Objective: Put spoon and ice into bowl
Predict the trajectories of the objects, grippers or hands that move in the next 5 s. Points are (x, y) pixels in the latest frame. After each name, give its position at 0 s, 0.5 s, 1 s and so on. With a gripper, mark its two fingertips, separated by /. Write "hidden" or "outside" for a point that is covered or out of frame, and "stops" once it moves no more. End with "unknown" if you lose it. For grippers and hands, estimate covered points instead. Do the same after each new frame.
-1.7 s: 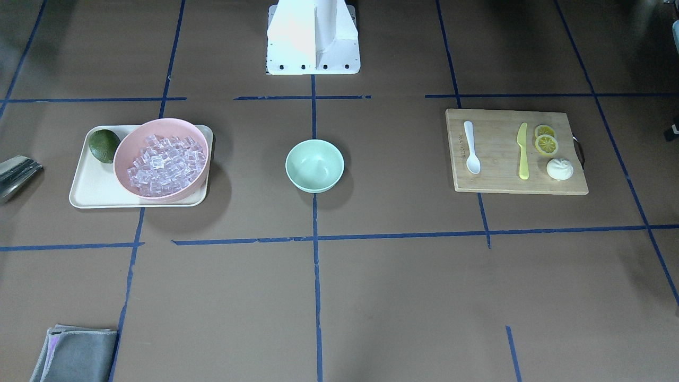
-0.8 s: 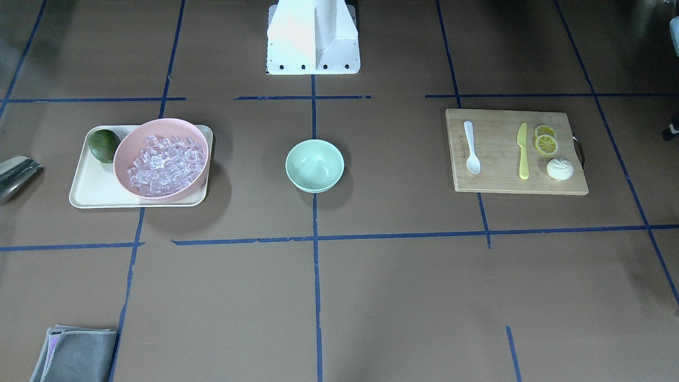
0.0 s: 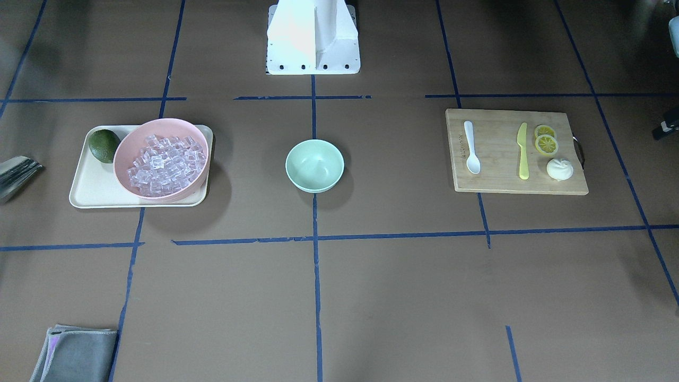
robot's left gripper: outside/(655, 136) outside/(653, 136) outside/(653, 139) outside/(647, 140) (635, 161)/(599, 154) (592, 164)/(555, 160) (528, 162)/(493, 157) (500, 154)/(466, 150) (493, 153)/(463, 149) (488, 152)/(460, 149) (480, 152)/(466, 150)
robot's right gripper: outside (66, 149)/(24, 155) (154, 152)/(116, 153) (170, 153)/(133, 154) (170, 152)/(132, 153) (154, 152)/(114, 151) (143, 151)/(104, 150) stops

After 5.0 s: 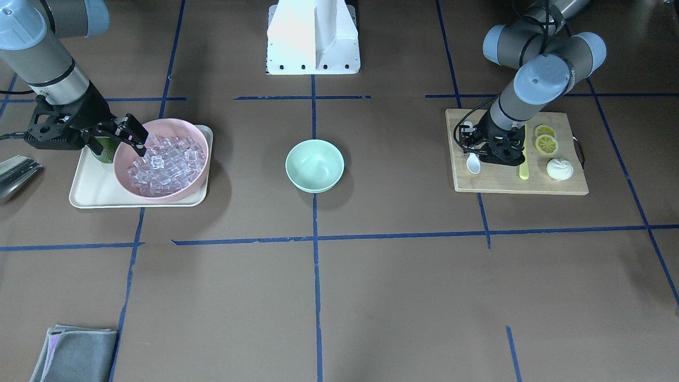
white plastic spoon: (471, 151) (453, 150) (432, 149) (371, 147) (332, 151) (325, 165) (318, 179) (315, 185) stops
clear ice cube: (158, 163) (158, 163) (158, 163) (158, 163) (158, 163) (158, 163) (158, 163) (158, 163) (176, 161) (213, 156) (251, 152)
robot's left gripper: (479, 152)/(466, 150) (470, 149)/(465, 148) (422, 151)/(417, 150) (362, 145)/(357, 145) (326, 151)/(321, 150) (315, 165)/(309, 164) (333, 162)/(306, 159) (366, 160)/(327, 155) (389, 166)/(349, 161) (475, 166)/(435, 157) (531, 159)/(492, 150)
robot's right gripper: (142, 154)/(103, 152) (144, 155)/(104, 153) (147, 157)/(108, 155) (162, 158)/(123, 157) (168, 156)/(129, 156) (174, 156)/(135, 156) (180, 161)/(142, 161) (177, 165)/(147, 164) (168, 161)/(157, 162) (191, 150)/(181, 151) (269, 159)/(259, 159)

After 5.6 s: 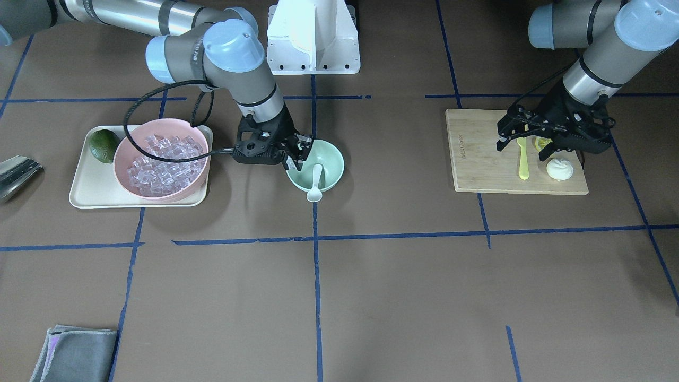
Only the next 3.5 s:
clear ice cube: (294, 164) (305, 164) (313, 163) stops
robot's left gripper: (539, 158)/(500, 148) (540, 158)/(501, 149) (552, 156)/(513, 147) (602, 156)/(561, 145) (666, 152)/(622, 141) (677, 144)/(635, 135) outside/(640, 131) outside/(653, 121)
robot's right gripper: (308, 172)/(298, 171) (318, 169)/(286, 170) (178, 183)/(141, 183) (17, 176)/outside outside outside outside outside

